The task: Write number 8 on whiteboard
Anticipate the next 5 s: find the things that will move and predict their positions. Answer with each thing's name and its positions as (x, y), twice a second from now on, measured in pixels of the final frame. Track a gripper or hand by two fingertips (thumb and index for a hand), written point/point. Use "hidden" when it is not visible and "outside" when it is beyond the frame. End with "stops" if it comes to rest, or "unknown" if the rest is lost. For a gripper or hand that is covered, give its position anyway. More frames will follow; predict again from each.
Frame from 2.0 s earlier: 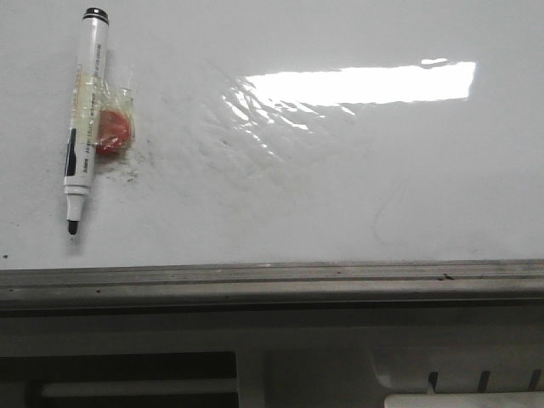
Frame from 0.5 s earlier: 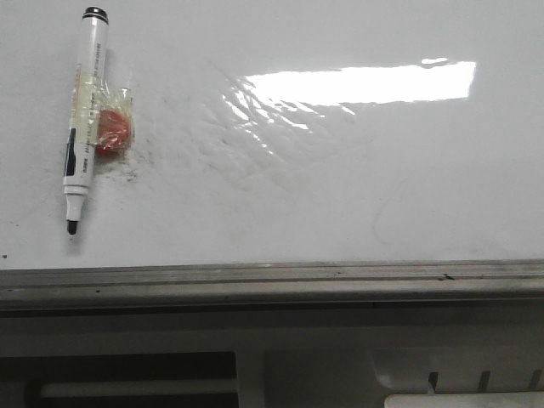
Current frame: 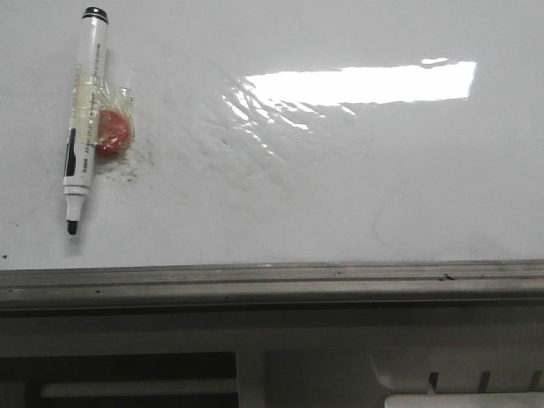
white marker with taped red magnet: (86, 119) (86, 119) (86, 119) (86, 119) (86, 119) (86, 119) (87, 119) (114, 108) (179, 82) (209, 86) (213, 109)
left gripper: outside outside outside outside outside outside (83, 157)/(69, 146) (112, 183)/(93, 166) (156, 174)/(140, 146) (174, 182)/(160, 147) (176, 202)/(163, 160)
right gripper: outside outside outside outside outside outside outside outside (372, 88)/(393, 92) (315, 92)/(343, 95) (220, 100)/(259, 99)

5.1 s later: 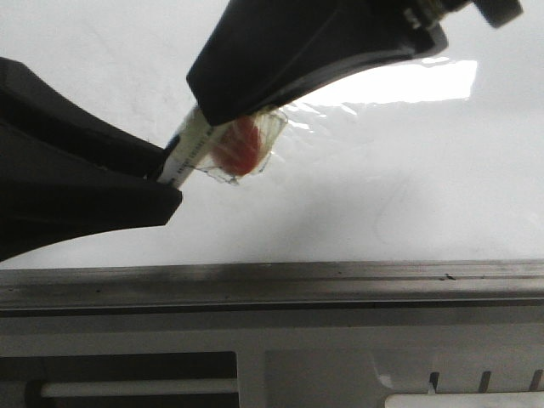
white marker with taped red magnet: (214, 114) (216, 60) (218, 7) (242, 17) (246, 12) (239, 8) (149, 37) (138, 52) (106, 73) (89, 93) (83, 111)
left gripper: (176, 206)/(163, 163) outside outside outside outside outside (118, 94)/(88, 38) (136, 117)/(110, 75) (114, 126)/(88, 99) (105, 139)/(68, 94) (107, 156)/(53, 74)
right gripper: (201, 102)/(242, 100) outside outside outside outside outside (128, 13)/(194, 2) (141, 24)/(205, 8) (116, 32)/(211, 30) (113, 45)/(218, 46) (125, 61)/(228, 57)

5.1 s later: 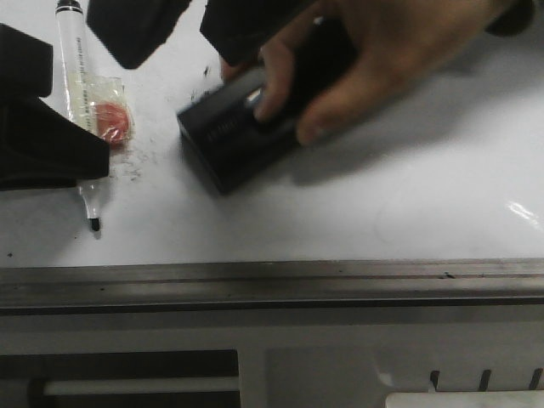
black whiteboard eraser: (270, 106) hidden hidden hidden hidden (253, 143) (249, 106) hidden hidden hidden hidden
human hand: (306, 135)/(263, 113) outside outside outside outside (334, 149)/(248, 139) (347, 182)/(260, 178) outside outside outside outside

